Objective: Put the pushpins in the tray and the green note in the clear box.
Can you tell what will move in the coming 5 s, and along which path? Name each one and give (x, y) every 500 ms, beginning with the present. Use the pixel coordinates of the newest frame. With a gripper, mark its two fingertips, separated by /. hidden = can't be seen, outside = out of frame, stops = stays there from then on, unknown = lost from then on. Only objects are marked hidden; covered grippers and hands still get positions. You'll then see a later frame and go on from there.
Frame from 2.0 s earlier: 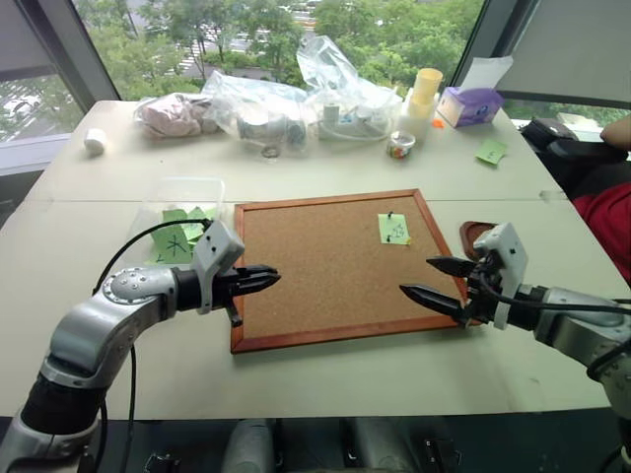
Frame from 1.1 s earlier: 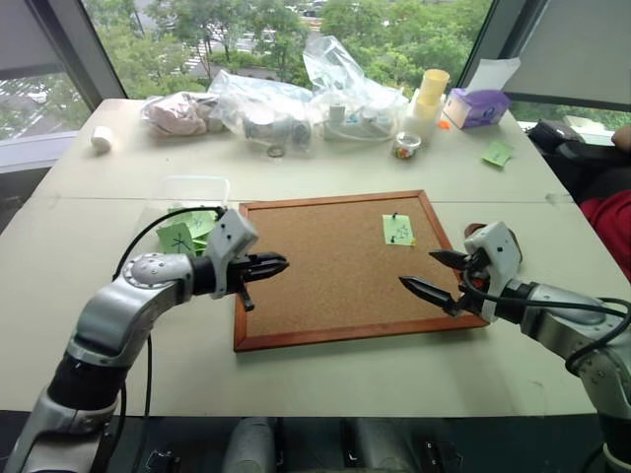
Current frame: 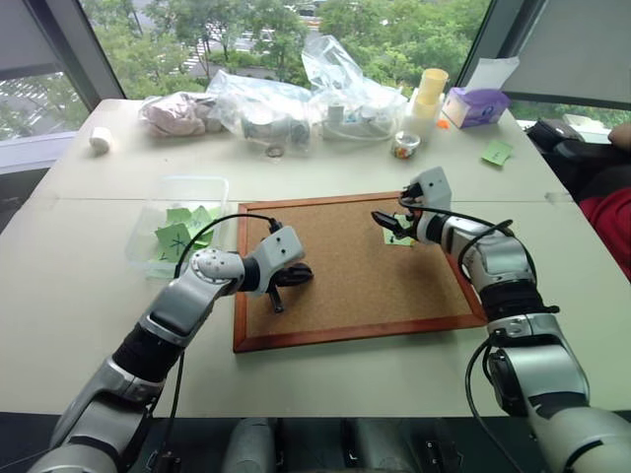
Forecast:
black pushpin: (393, 216) (392, 215) (404, 184) (478, 187) (491, 233) (489, 236) (481, 219) (475, 205) stops
right gripper: (372, 213)/(402, 196) (387, 212)/(394, 210) (401, 182)/(406, 180) (476, 185)/(480, 183) (486, 230)/(495, 227) (474, 231)/(504, 223) (472, 221)/(507, 215) (444, 222)/(483, 214) (396, 241)/(432, 230) (402, 237)/(408, 236) (404, 237)/(410, 236)

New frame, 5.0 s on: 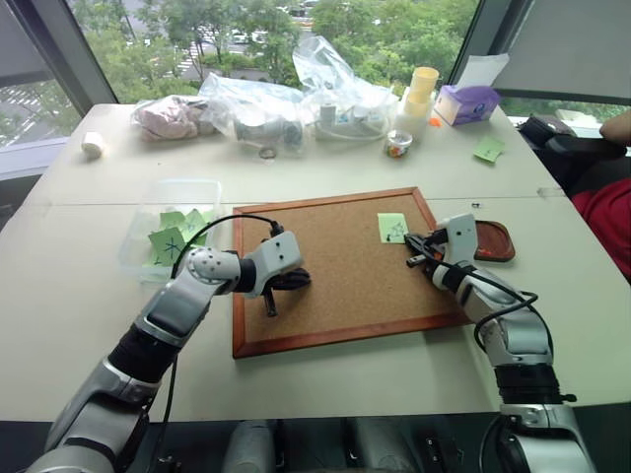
yellow pushpin: (408, 239) (428, 221) (486, 212) (485, 239) (492, 246) hidden (489, 251) (490, 252) hidden hidden hidden
black pushpin: (388, 237) (387, 238) (385, 239) (385, 241) (385, 241) (385, 241) (387, 242) (388, 240) (391, 227) (395, 214) (392, 201)
green note: (393, 228) (389, 229) (387, 230) (387, 232) (387, 232) (387, 232) (390, 232) (391, 229) (395, 216) (399, 203) (398, 185)
left gripper: (311, 282)/(308, 276) (310, 284)/(307, 278) (308, 285)/(305, 279) (306, 289)/(304, 282) (305, 285)/(303, 278) (301, 279)/(299, 272) (299, 276)/(297, 270) (302, 267)/(300, 260) (314, 217)/(311, 210) (326, 167)/(322, 161) (376, 171)/(372, 167)
right gripper: (404, 237)/(410, 236) (425, 219)/(430, 217) (483, 210)/(488, 208) (481, 236)/(487, 235) (463, 234)/(497, 228) (409, 228)/(443, 213) (372, 249)/(396, 235) (383, 241)/(389, 237) (387, 228)/(392, 224) (392, 215)/(396, 211) (389, 202)/(393, 197)

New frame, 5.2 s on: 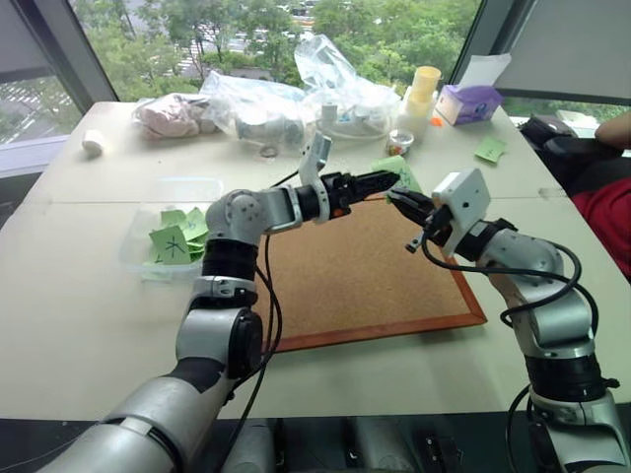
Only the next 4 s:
black pushpin: (390, 195) (390, 190) (387, 185) (448, 203) (484, 234) (486, 238) hidden hidden hidden
green note: (397, 177) (392, 182) (382, 186) (361, 211) (355, 240) (358, 244) (309, 233) (229, 214) (175, 210)
left gripper: (400, 178)/(396, 174) (396, 171)/(391, 167) (388, 181)/(385, 177) (370, 213)/(366, 208) (362, 245)/(358, 240) (365, 248)/(361, 243) (316, 238)/(314, 233) (234, 221)/(235, 215) (180, 217)/(186, 208)
right gripper: (387, 196)/(391, 191) (387, 191)/(391, 187) (385, 185)/(389, 181) (445, 203)/(449, 200) (480, 233)/(486, 229) (478, 225)/(501, 221) (436, 226)/(467, 213) (366, 238)/(390, 211) (324, 246)/(344, 212)

